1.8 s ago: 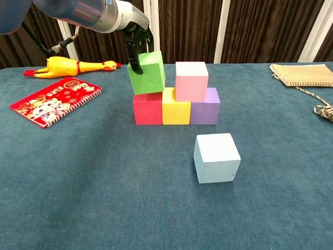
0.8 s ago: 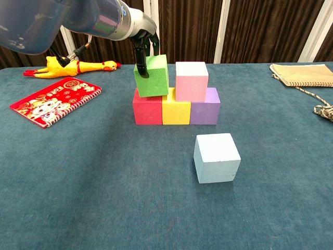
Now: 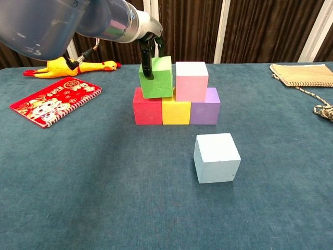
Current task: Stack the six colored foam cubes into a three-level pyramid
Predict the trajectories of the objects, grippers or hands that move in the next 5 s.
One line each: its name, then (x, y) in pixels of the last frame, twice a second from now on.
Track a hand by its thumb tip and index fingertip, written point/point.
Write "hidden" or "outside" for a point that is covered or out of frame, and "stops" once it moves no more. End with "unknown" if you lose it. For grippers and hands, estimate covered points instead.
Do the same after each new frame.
green foam cube: (156, 77) (157, 78) (158, 79) (159, 80) stops
left robot hand: (150, 78)/(161, 57) (151, 79)/(162, 58) (153, 80)/(163, 59) (153, 81)/(164, 60) (153, 82)/(164, 61) (153, 82)/(164, 61) (154, 82)/(166, 60) (154, 77)/(168, 50) (139, 43)/(152, 17) outside outside

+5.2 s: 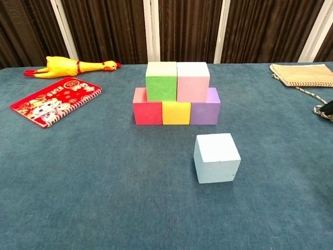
light blue foam cube: (216, 158) (216, 158) (216, 158) (216, 158) (216, 158) (216, 158) (216, 158) (230, 141) (289, 83) (293, 28) (231, 13)
right robot hand: (332, 171)/(321, 110) (331, 165)/(294, 103) (287, 174)/(253, 116) (256, 173)/(229, 121) (235, 170)/(214, 127) (226, 168)/(211, 133) (222, 167)/(210, 134) (235, 148)/(225, 116) (297, 86)/(287, 55) (301, 28)/(293, 5) (234, 7)/(229, 3)

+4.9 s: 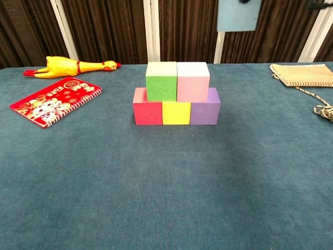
light blue foam cube: (239, 7) (199, 37) (186, 40) (177, 42) (175, 44) (170, 51) (171, 52) (173, 51) (174, 52) stops
right robot hand: (242, 1)/(237, 0) (202, 33)/(198, 17) (189, 37)/(186, 18) (179, 38)/(178, 20) (178, 41)/(177, 22) (173, 48)/(171, 29) (174, 49)/(172, 30) (176, 48)/(174, 30) stops

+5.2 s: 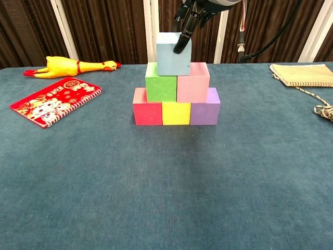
right robot hand: (177, 51)/(175, 32) (178, 50)/(175, 31) (179, 47)/(174, 30) (178, 48)/(173, 31) (179, 46)/(174, 30) (180, 49)/(175, 31) (181, 51)/(176, 31) (182, 53)/(175, 30) (182, 52)/(174, 31) (186, 28)/(177, 6) outside

